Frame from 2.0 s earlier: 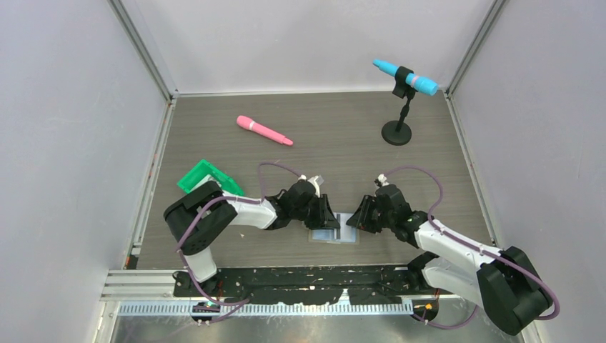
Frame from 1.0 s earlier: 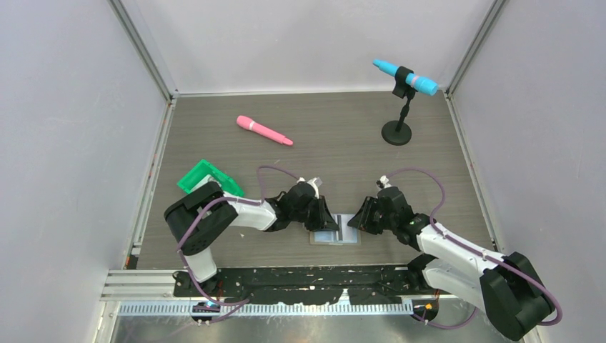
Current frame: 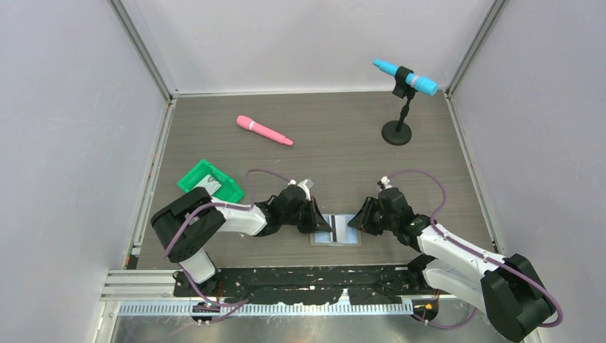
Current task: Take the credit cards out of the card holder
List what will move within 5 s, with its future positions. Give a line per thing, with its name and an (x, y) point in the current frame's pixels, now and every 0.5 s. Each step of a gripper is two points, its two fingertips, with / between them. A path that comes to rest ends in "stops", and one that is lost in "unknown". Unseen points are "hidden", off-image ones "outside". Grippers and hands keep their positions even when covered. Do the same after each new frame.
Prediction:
white card with black stripe: (338, 228) (337, 227) (337, 227) (337, 226) (336, 224) (325, 213) (308, 198) (310, 200) (312, 200) (313, 193) (306, 190)
robot's left gripper: (330, 228)/(331, 228) (329, 227)/(329, 227) (329, 227)/(329, 227) (332, 223)/(335, 222) (333, 224)/(334, 223) (317, 216)/(318, 216) (303, 198)/(303, 198) (305, 199)/(305, 199) (296, 200)/(301, 196) (281, 200)/(291, 201) (286, 197)/(295, 199)
robot's right gripper: (349, 224)/(354, 226) (351, 225)/(357, 227) (345, 221)/(351, 223) (342, 225)/(347, 227) (341, 225)/(347, 227) (341, 209)/(349, 210) (322, 204)/(332, 191) (312, 216)/(318, 200) (319, 204)/(320, 203) (323, 197)/(323, 197) (317, 192)/(317, 192)

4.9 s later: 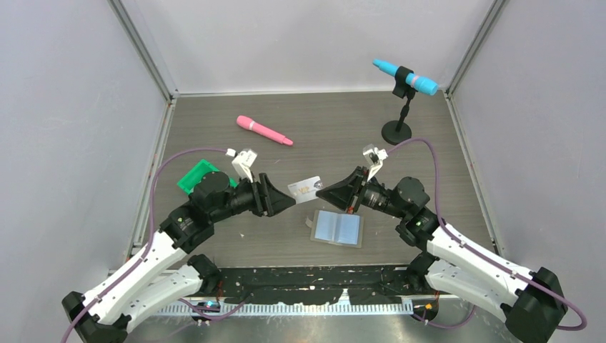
white card with black stripe: (306, 190) (302, 190) (287, 180) (225, 179) (208, 185) stops
robot's left gripper: (285, 197)/(295, 199) (293, 194)/(293, 194) (281, 186)/(281, 186) (219, 174)/(220, 174) (206, 185)/(206, 184) (205, 187)/(205, 187) (202, 185)/(203, 185) (201, 182)/(201, 182) (198, 186)/(199, 185) (191, 185)/(196, 180) (216, 185)/(216, 185)
robot's right gripper: (317, 192)/(318, 191) (317, 195)/(318, 194) (322, 201)/(326, 190) (321, 205)/(332, 198) (321, 210)/(332, 204) stops

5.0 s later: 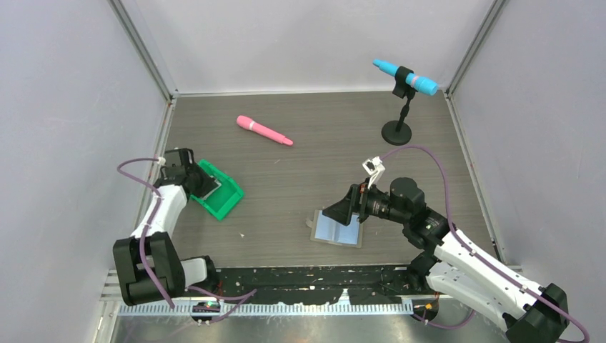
robot's left gripper: (216, 185)/(216, 185) (217, 192)/(218, 192) (214, 193)/(214, 193) (213, 190)/(213, 189) (214, 178)/(217, 175) (265, 201)/(271, 198) (302, 221)/(310, 220) (313, 223)/(321, 223) (316, 223)/(317, 223) (309, 222)/(310, 222) (306, 223)/(306, 223)
robot's right gripper: (323, 211)/(337, 204) (322, 211)/(336, 204) (320, 208)/(334, 202) (318, 206)/(332, 201) (327, 203)/(347, 203) (330, 218)/(347, 222) (332, 218)/(348, 222) (337, 217)/(353, 220) (337, 220)/(352, 223) (327, 220)/(344, 222) (314, 225)/(329, 226)

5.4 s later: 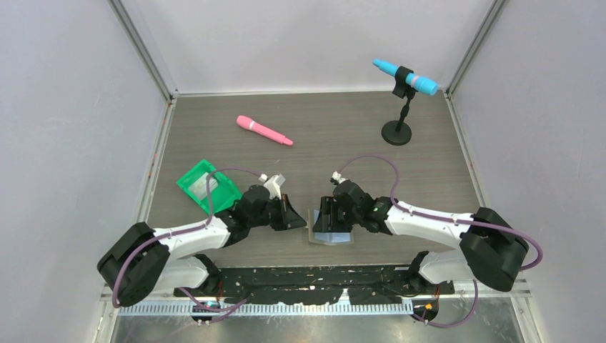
robot's left gripper: (305, 223)/(305, 223) (302, 223)/(303, 223) (302, 224)/(302, 224) (301, 223)/(302, 223) (300, 224)/(300, 224) (296, 221)/(302, 221) (327, 214)/(330, 213) (321, 224)/(325, 223) stops
robot's right gripper: (315, 229)/(327, 229) (318, 227)/(328, 227) (322, 225)/(336, 225) (328, 225)/(345, 225) (328, 218)/(346, 216) (328, 215)/(337, 215) (334, 216)/(341, 216) (332, 217)/(338, 217) (334, 221)/(341, 221) stops

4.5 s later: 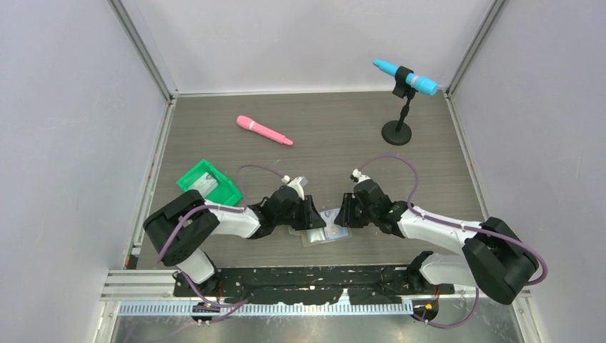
white card with gold print: (332, 224) (331, 224) (329, 224) (320, 223) (306, 217) (304, 222) (309, 236) (311, 235) (306, 223) (304, 199) (307, 191)
robot's left gripper: (320, 224)/(325, 223) (323, 222)/(325, 222) (322, 221)/(323, 221) (313, 220)/(313, 220) (300, 215)/(300, 215) (298, 221)/(299, 221) (303, 233)/(303, 233) (305, 233)/(305, 233) (290, 208)/(300, 212) (292, 204)/(298, 204) (298, 199)/(299, 198)
robot's right gripper: (335, 222)/(340, 222) (335, 222)/(340, 222) (336, 221)/(340, 222) (336, 221)/(340, 221) (340, 222)/(345, 222) (327, 208)/(336, 204) (319, 221)/(325, 212) (318, 226)/(318, 225) (313, 211)/(313, 211) (317, 192)/(317, 192) (321, 188)/(321, 188)

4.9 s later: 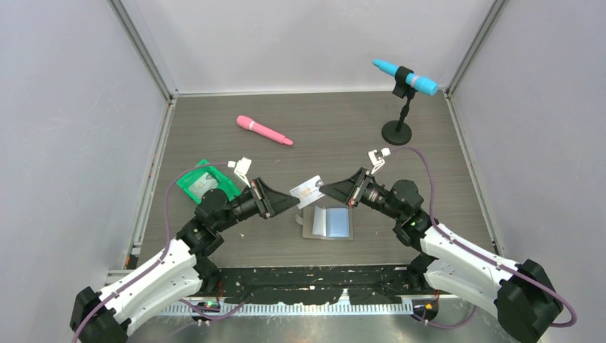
white card with gold print: (308, 191) (303, 187) (264, 169) (216, 176) (204, 184) (204, 186) (204, 185) (204, 185) (204, 186) (204, 186) hidden
robot's left gripper: (297, 199)/(299, 199) (296, 197)/(296, 197) (262, 176)/(262, 176) (208, 175)/(208, 174) (197, 183)/(197, 183) (196, 182)/(196, 181) (197, 180)/(197, 180) (190, 182)/(194, 178) (189, 176)/(195, 169) (218, 171)/(236, 163) (237, 189)/(256, 193)
robot's right gripper: (320, 188)/(321, 188) (321, 191)/(323, 193) (324, 198)/(332, 199) (324, 205)/(336, 206) (324, 209)/(335, 208) (323, 207)/(336, 206) (322, 205)/(335, 205) (322, 205)/(335, 205) (328, 201)/(347, 203) (353, 182)/(379, 182) (373, 171)/(400, 173)

